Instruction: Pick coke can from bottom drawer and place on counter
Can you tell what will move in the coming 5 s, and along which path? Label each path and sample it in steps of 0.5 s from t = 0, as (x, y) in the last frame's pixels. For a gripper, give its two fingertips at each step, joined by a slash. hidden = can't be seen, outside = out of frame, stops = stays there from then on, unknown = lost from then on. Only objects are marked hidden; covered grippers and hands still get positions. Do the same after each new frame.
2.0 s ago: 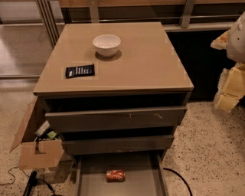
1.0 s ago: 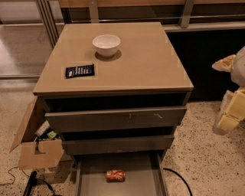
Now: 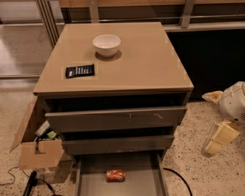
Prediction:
robot gripper with yellow fingers: (203, 96)/(206, 154) (198, 109)/(195, 165) (189, 118)/(183, 173) (177, 125)/(172, 180) (166, 133)/(160, 187) (157, 133)/(154, 189) (154, 133)/(150, 188) (146, 141)/(142, 191) (141, 147)/(135, 193) (138, 148)/(132, 191) (137, 147)/(129, 189)

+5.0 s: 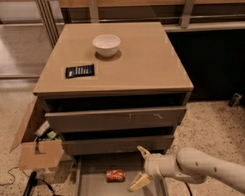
robot gripper with yellow fingers: (137, 147)/(129, 189) (136, 142)/(123, 180) (137, 140)/(122, 176) (134, 147)/(122, 182) (133, 152)/(123, 186) (132, 155)/(123, 188) (132, 158)/(123, 190) (130, 160)/(120, 191) (129, 160)/(118, 189) (129, 160)/(117, 189) (126, 162)/(116, 189)

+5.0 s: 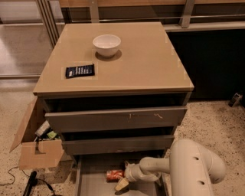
red coke can: (116, 176) (116, 176) (115, 175) (114, 175) (114, 175) (115, 173) (117, 172) (120, 175) (126, 169) (130, 164) (130, 161)
robot gripper with yellow fingers: (126, 162)/(116, 189) (123, 165)/(115, 186) (121, 167)/(115, 182) (120, 168)/(115, 181) (120, 168)/(115, 181) (121, 167)/(117, 180) (122, 166)/(118, 179) (125, 168)/(122, 183) (131, 161)/(130, 177) (135, 156)/(134, 173) (135, 152)/(134, 169)

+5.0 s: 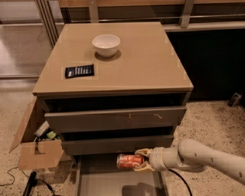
red coke can: (130, 161) (124, 151) (124, 143) (123, 134) (116, 125) (116, 114) (118, 104) (126, 79) (139, 62) (138, 60) (137, 58)
robot gripper with yellow fingers: (135, 152)/(134, 169) (128, 140)/(129, 159) (128, 132)/(130, 152) (127, 123)/(129, 143) (120, 113)/(122, 134) (121, 101)/(123, 124) (123, 92)/(125, 114) (136, 68)/(131, 90) (152, 53)/(142, 73) (150, 51)/(140, 72) (149, 50)/(139, 69)

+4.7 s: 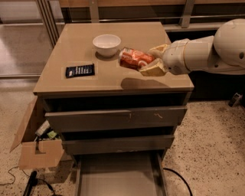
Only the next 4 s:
red coke can: (137, 60) (137, 58) (138, 56) (138, 56) (138, 61) (141, 64) (142, 66) stops
robot gripper with yellow fingers: (149, 51)/(139, 71) (149, 49)/(139, 69) (149, 48)/(139, 66) (149, 48)/(139, 66) (150, 52)/(140, 69) (152, 56)/(142, 72) (153, 58)/(143, 74) stops

